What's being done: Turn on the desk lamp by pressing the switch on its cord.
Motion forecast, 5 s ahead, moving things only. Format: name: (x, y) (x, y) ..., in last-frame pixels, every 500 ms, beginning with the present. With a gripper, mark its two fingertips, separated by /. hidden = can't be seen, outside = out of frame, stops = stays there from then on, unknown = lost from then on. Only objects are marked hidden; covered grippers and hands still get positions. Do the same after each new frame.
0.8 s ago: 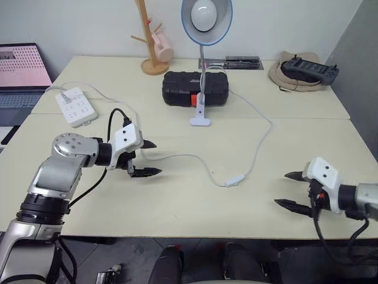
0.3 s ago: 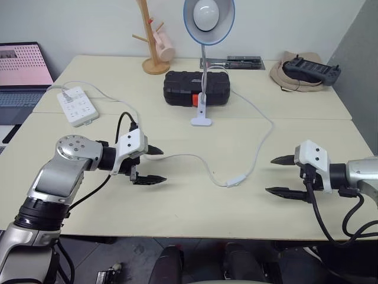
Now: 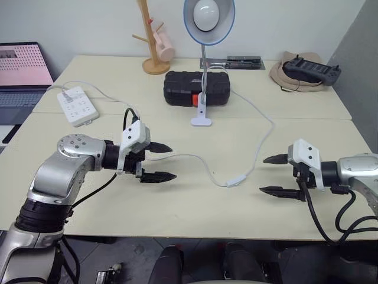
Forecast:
white inline cord switch: (236, 180) (236, 180) (236, 180) (234, 180) (228, 166) (221, 147) (216, 138) (215, 137) (216, 133) (216, 133) (220, 140)
left gripper: (173, 150)/(177, 176) (175, 156)/(179, 182) (178, 167)/(178, 196) (180, 170)/(179, 200) (177, 152)/(181, 177) (193, 139)/(197, 148) (209, 135)/(213, 135) (212, 135)/(216, 134) (212, 134)/(214, 132) (209, 136)/(212, 136) (181, 142)/(190, 153)
right gripper: (263, 161)/(259, 189) (249, 162)/(247, 190) (243, 168)/(244, 190) (240, 173)/(241, 185) (236, 165)/(235, 171) (231, 149)/(228, 153) (226, 143)/(224, 145) (225, 142)/(222, 144) (224, 141)/(222, 143) (224, 140)/(222, 142) (229, 142)/(226, 147)

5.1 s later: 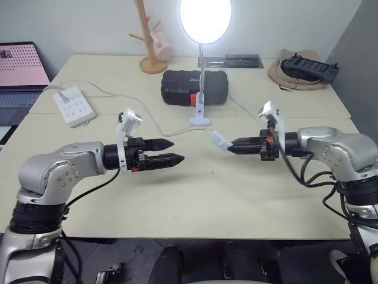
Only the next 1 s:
white inline cord switch: (221, 142) (219, 151) (216, 160)
left gripper: (174, 144)/(185, 157) (170, 144)/(179, 162) (165, 144)/(174, 167)
right gripper: (230, 143)/(227, 149) (230, 143)/(228, 158) (230, 144)/(230, 167)

